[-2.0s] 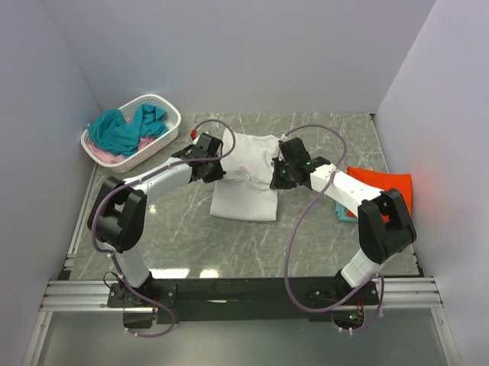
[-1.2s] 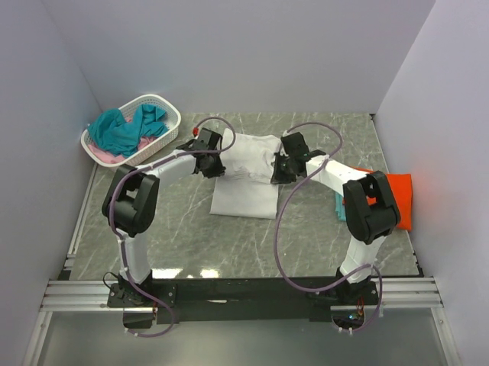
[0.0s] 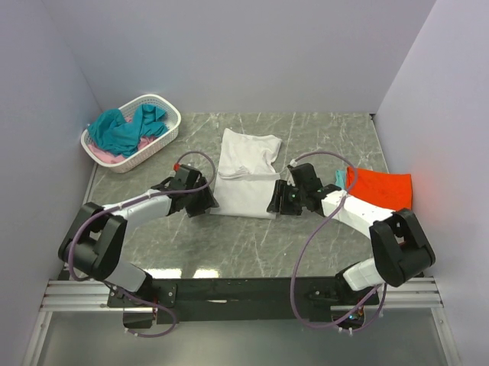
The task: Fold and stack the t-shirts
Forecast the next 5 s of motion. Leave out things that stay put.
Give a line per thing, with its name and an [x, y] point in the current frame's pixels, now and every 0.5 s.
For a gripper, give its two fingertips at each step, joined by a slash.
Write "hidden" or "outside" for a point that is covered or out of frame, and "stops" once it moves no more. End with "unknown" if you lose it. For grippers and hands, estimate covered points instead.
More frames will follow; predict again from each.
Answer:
white t-shirt: [246, 175] [246, 175] [247, 177] [246, 185] [244, 196] [241, 195] [240, 192] [242, 187] stops
robot's left gripper: [205, 211]/[218, 205] [210, 213]/[216, 210] [215, 210]/[215, 210] [207, 208]/[207, 208] [198, 200]/[198, 200] [198, 180]/[198, 180] [200, 169]/[200, 169] [211, 153]/[211, 153] [218, 151]/[218, 151] [207, 155]/[227, 145] [213, 165]/[232, 155]
robot's right gripper: [267, 210]/[280, 212] [269, 216]/[278, 218] [271, 218]/[271, 218] [272, 221]/[272, 221] [270, 227]/[270, 227] [270, 212]/[270, 212] [273, 199]/[273, 199] [279, 182]/[279, 182] [281, 177]/[281, 177] [280, 169]/[294, 176] [247, 182]/[261, 186]

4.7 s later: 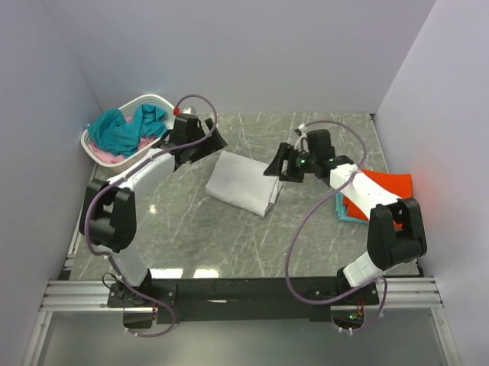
white t-shirt: [244, 183] [243, 184] [241, 187] [244, 194] [244, 194] [244, 194] [244, 194] [264, 197] [317, 190] [355, 182] [368, 184]
robot's left gripper: [206, 155]/[226, 145] [214, 181]/[233, 172] [215, 198]/[233, 189] [209, 209]/[232, 201] [181, 213]/[203, 200] [175, 217]/[196, 203] [177, 218]/[198, 204] [175, 217]/[196, 202] [174, 218]/[196, 204] [174, 214]/[196, 200] [175, 209]/[197, 196]
robot's right gripper: [264, 173]/[278, 178] [247, 193]/[261, 198] [251, 197]/[267, 201] [278, 169]/[301, 172] [268, 179]/[289, 180] [263, 189]/[281, 188] [265, 191]/[268, 191] [286, 192]/[286, 192] [338, 182]/[338, 182] [374, 173]/[374, 173] [380, 167]/[380, 167]

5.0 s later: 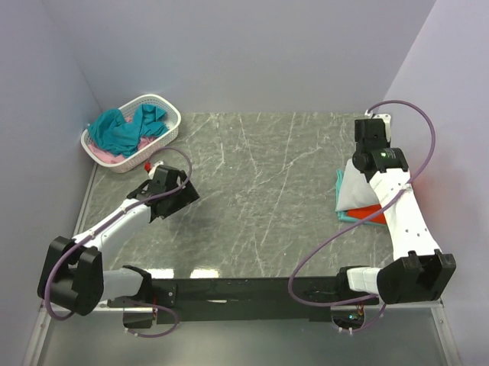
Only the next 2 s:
white t-shirt: [369, 185] [372, 188] [373, 191] stops
robot's left gripper: [175, 209]/[197, 196] [174, 205]/[196, 193] [174, 203]/[196, 191] [173, 202]/[194, 188] [163, 199]/[183, 182]
robot's right gripper: [381, 167]/[381, 167] [400, 176]/[400, 176] [400, 184]/[407, 184] [378, 169]/[403, 177] [346, 157]/[367, 165]

